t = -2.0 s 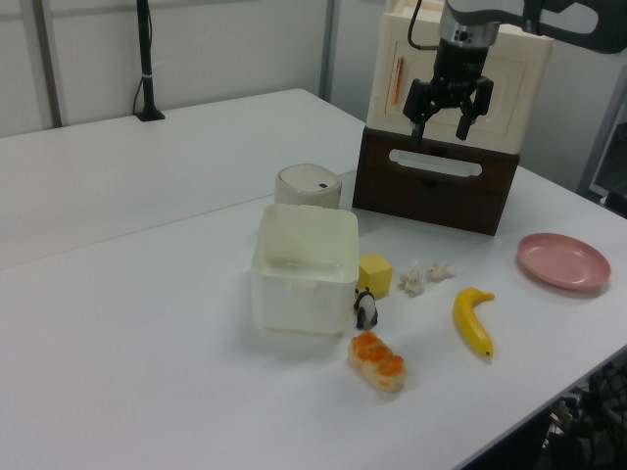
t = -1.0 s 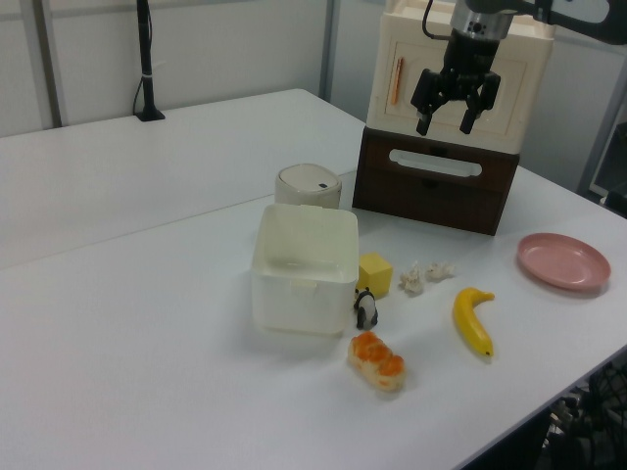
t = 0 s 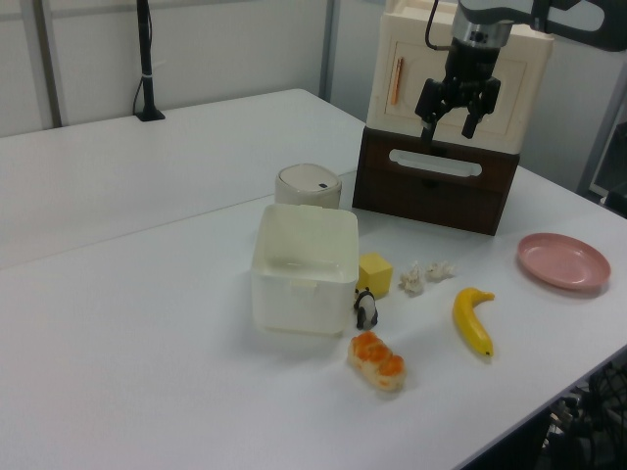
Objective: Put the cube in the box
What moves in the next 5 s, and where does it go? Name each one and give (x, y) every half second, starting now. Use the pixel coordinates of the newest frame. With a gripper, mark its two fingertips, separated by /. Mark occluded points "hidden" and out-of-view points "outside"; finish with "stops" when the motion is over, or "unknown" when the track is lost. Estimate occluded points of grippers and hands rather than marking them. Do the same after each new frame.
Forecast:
gripper: (465, 137)/(427, 142) (456, 141)/(422, 149) (441, 156)/(412, 167) (437, 168)/(439, 189) (420, 193)/(444, 215) (378, 211)/(404, 234) (366, 221)/(387, 247) (369, 230)/(386, 256) (364, 231)/(379, 259) (363, 244)/(379, 270) (361, 253)/(377, 278)

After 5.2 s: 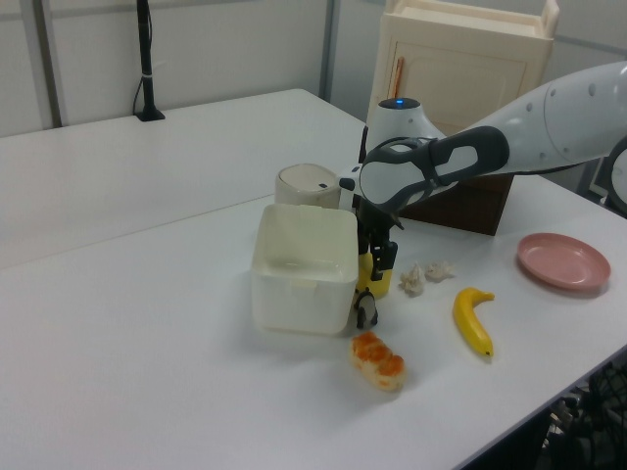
yellow cube: (372, 275) (370, 273) (377, 239) (370, 191) (331, 209) (288, 274) (309, 275) stops
gripper: (362, 256)/(376, 279) (363, 260)/(373, 276) (369, 230)/(377, 246) (376, 164)/(382, 183) (319, 171)/(328, 191) (295, 177)/(313, 211) (298, 168)/(313, 203) (337, 152)/(341, 182) (421, 140)/(398, 157) (461, 133)/(420, 138) (462, 133)/(420, 133)

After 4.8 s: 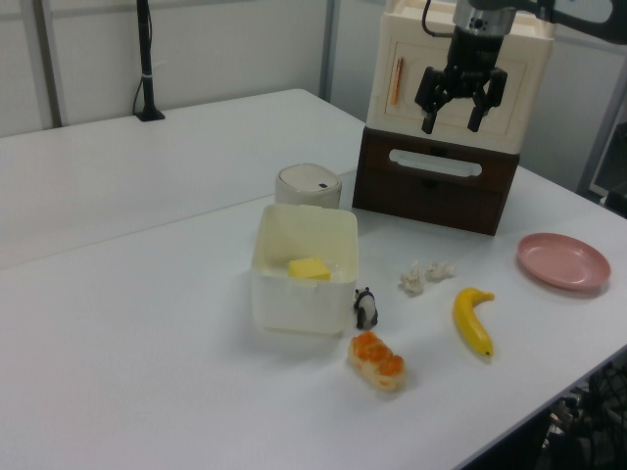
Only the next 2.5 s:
gripper: (470, 130)/(428, 133) (455, 136)/(413, 136) (452, 139)/(411, 139) (452, 138)/(410, 140) (453, 137)/(412, 139) (458, 135)/(416, 140)

